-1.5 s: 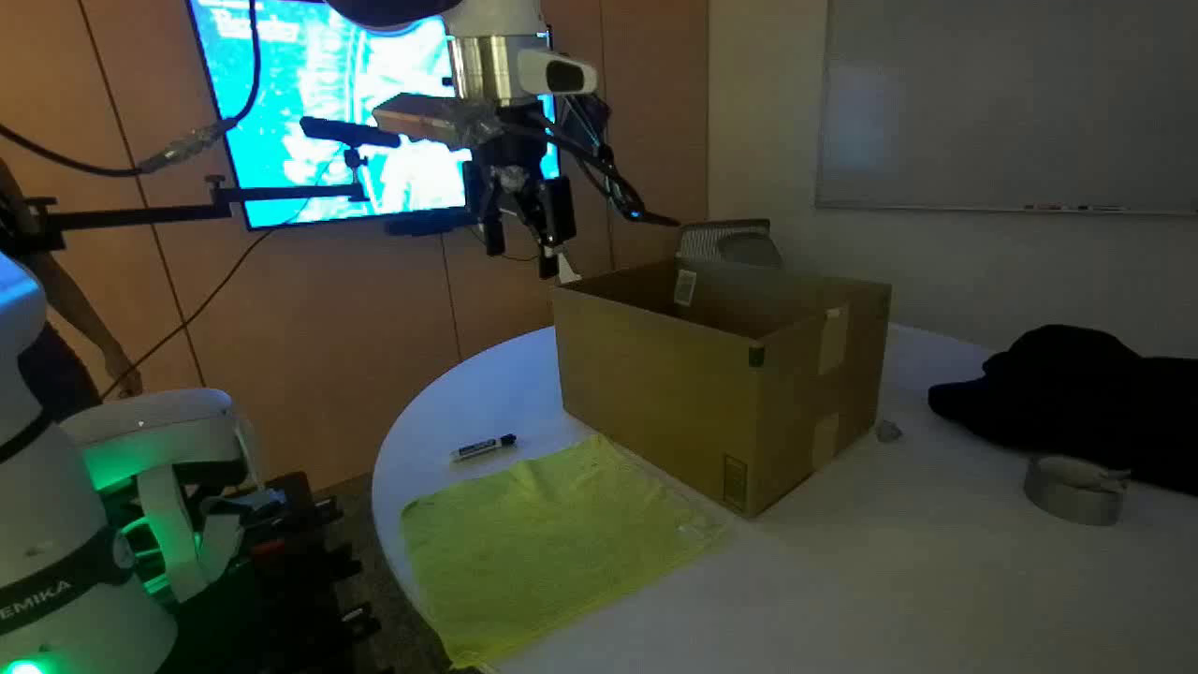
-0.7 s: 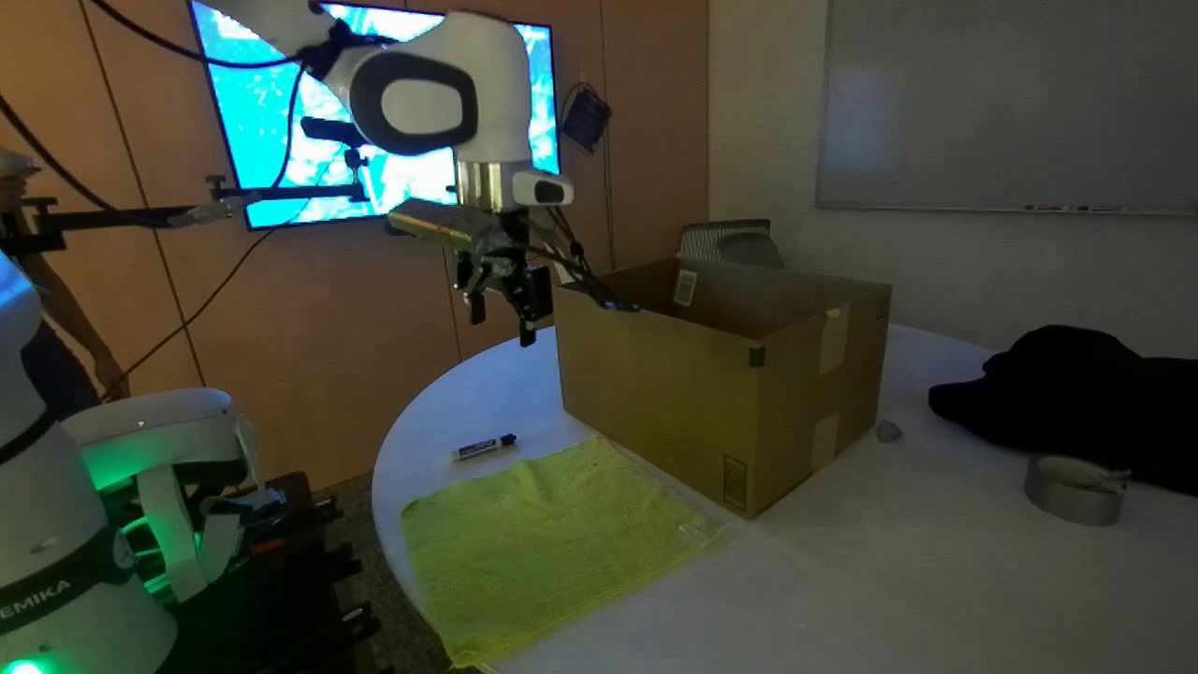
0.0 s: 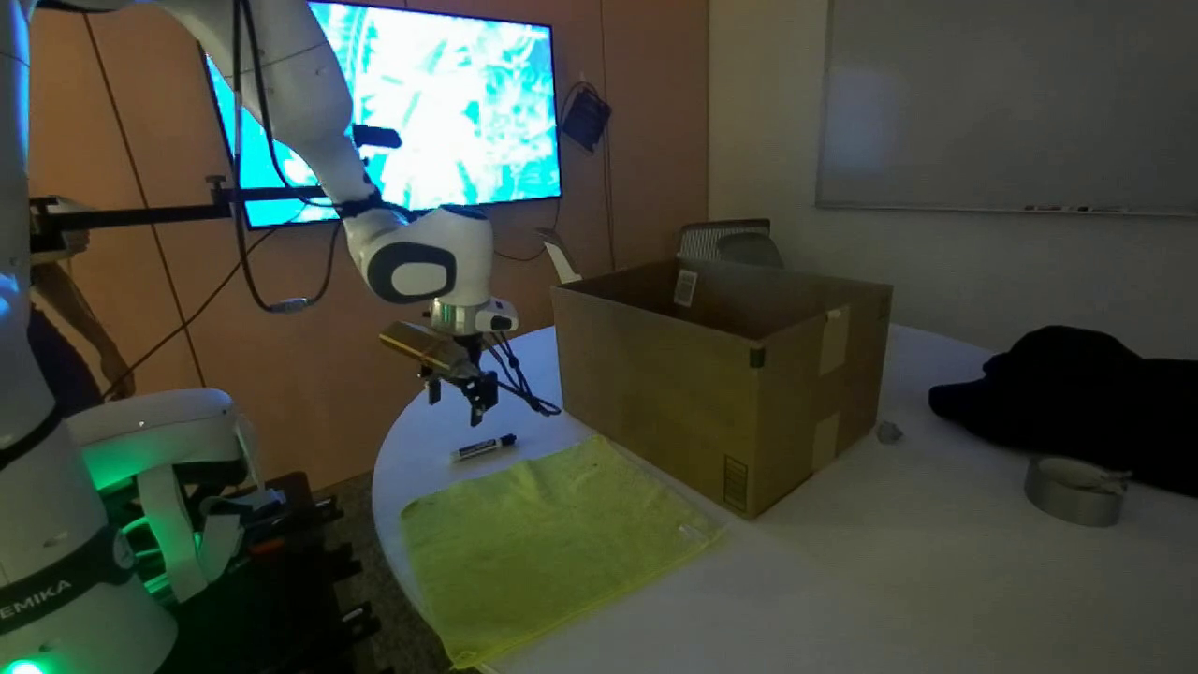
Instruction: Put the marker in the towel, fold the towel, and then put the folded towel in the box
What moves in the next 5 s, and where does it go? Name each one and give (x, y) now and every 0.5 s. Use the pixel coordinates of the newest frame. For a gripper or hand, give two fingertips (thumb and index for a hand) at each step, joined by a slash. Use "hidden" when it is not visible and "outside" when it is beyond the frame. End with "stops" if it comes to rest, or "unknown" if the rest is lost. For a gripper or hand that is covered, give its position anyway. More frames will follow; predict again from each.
black and white marker: (483, 447) (482, 447) (482, 446) (481, 447) (484, 440) (508, 439) (522, 476) (531, 503) stops
gripper: (475, 423)/(436, 404) (500, 443)/(465, 424) (508, 458)/(476, 442) (495, 448)/(482, 443) (493, 438)/(485, 435) (523, 436)/(515, 433) (535, 476)/(527, 471) (551, 505)/(543, 499) (559, 513)/(544, 501) (573, 500)/(539, 478) (530, 461)/(496, 440)

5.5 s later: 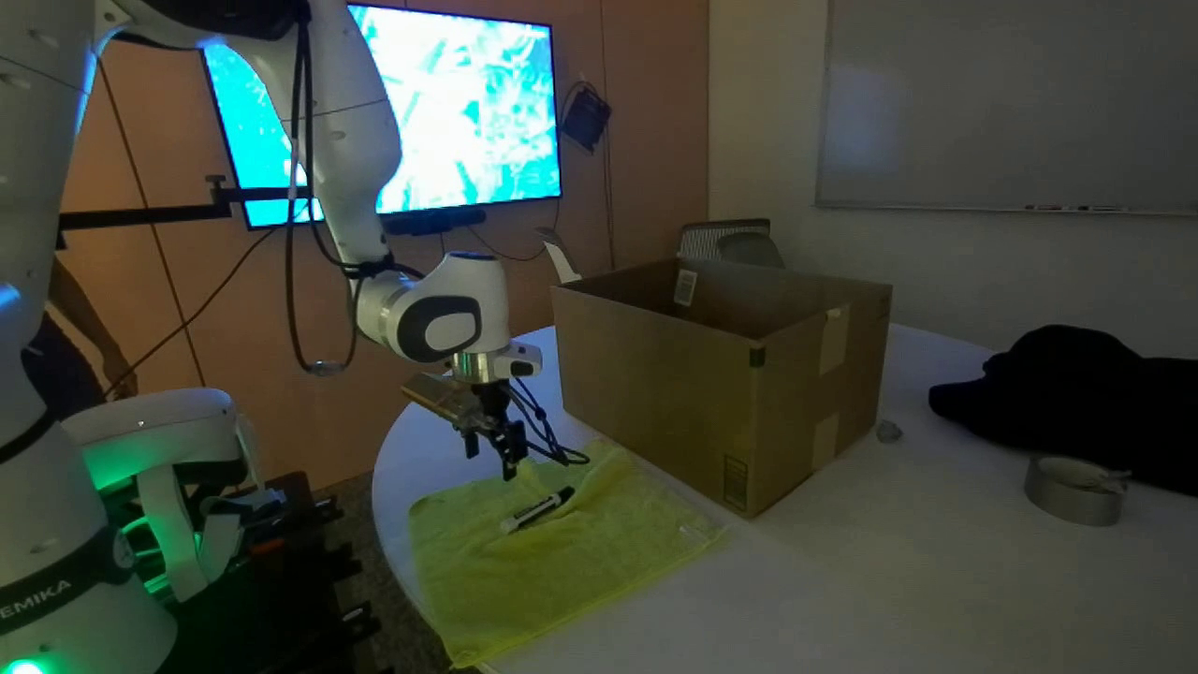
gripper: (509, 476)/(474, 456) (509, 491)/(482, 476) (501, 480)/(495, 477) (513, 467)/(510, 466) (541, 474)/(539, 473) (553, 522)/(551, 519) (559, 528)/(541, 501) (572, 545)/(544, 501) (569, 572)/(537, 527) (553, 595)/(528, 561) (547, 581)/(541, 573)

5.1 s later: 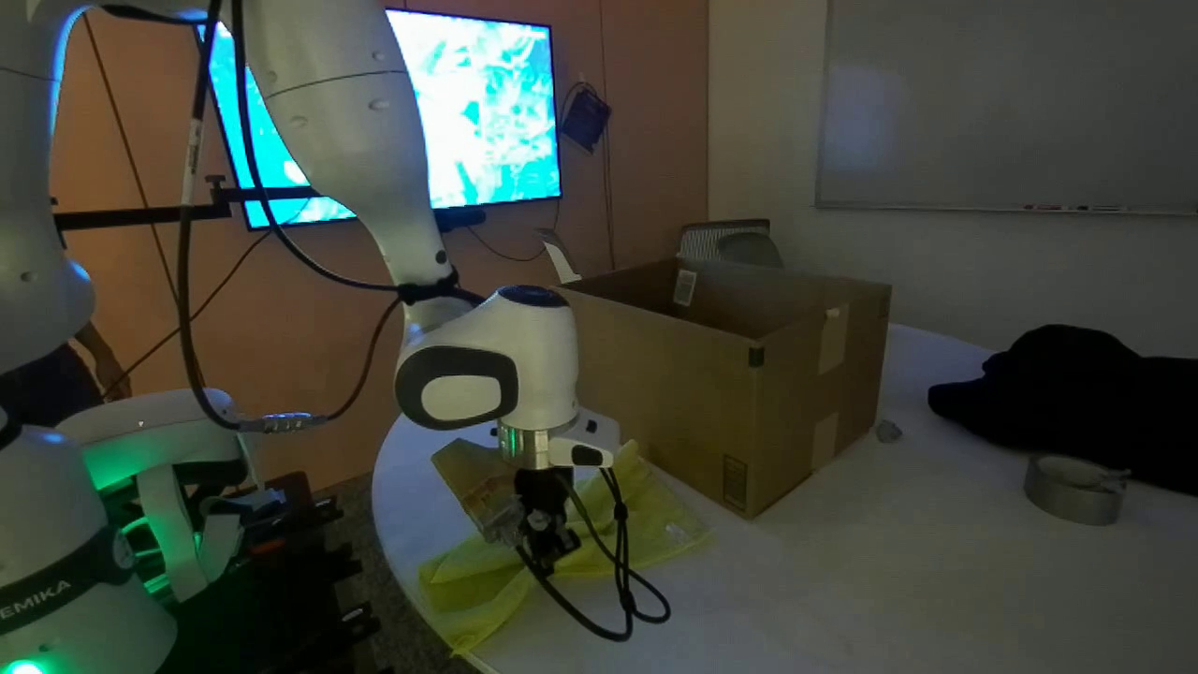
yellow towel: (552, 545) (555, 530) (563, 509) (534, 493) (530, 492) (530, 492) (530, 492) (531, 493) (535, 494) (542, 494) (562, 488)
human hand on the right: (112, 393)/(125, 401) (112, 393)/(127, 401) (112, 393)/(127, 401) (112, 393)/(127, 401) (112, 393)/(126, 401) (108, 395)/(121, 402) (101, 395)/(114, 404) (100, 395)/(112, 404) (98, 396)/(112, 405) stops
gripper: (545, 574)/(543, 572) (544, 526)/(542, 524) (537, 481)/(535, 480) (506, 489)/(503, 488) (516, 482)/(494, 477) (532, 458)/(480, 453) (545, 467)/(488, 467) (554, 488)/(497, 489) (560, 503)/(504, 501) (544, 511)/(518, 509) (552, 504)/(544, 504)

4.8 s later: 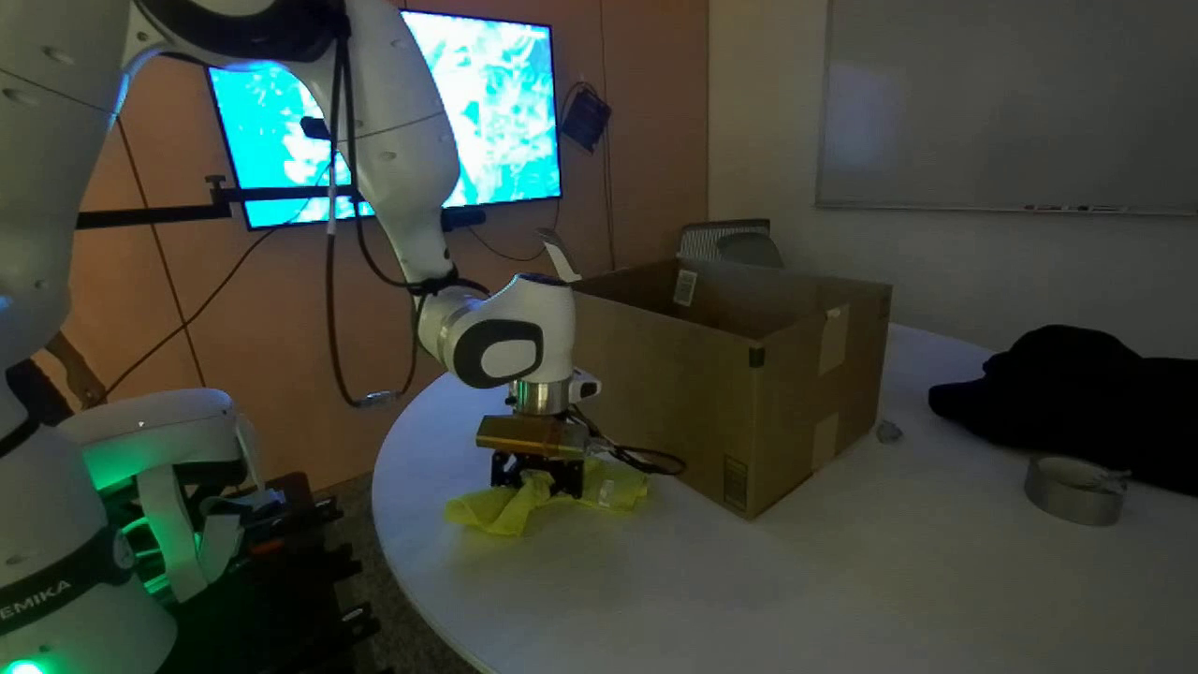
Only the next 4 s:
yellow towel: (547, 494) (585, 473) (623, 386) (652, 273) (670, 240) hidden hidden hidden hidden
human hand on the right: (86, 401)/(101, 408) (97, 398)/(112, 405) (152, 386)/(167, 393) (165, 383)/(182, 391) (167, 382)/(184, 389) (170, 382)/(187, 389) stops
human hand on the left: outside outside outside (44, 13)/(68, 22) (124, 60)/(152, 69) outside outside outside outside
gripper: (543, 510)/(532, 509) (577, 485)/(569, 484) (627, 388)/(619, 389) (657, 256)/(650, 257) (670, 248)/(663, 249) (683, 311)/(669, 310) (703, 302)/(661, 299) (663, 266)/(612, 259) (582, 282)/(532, 267)

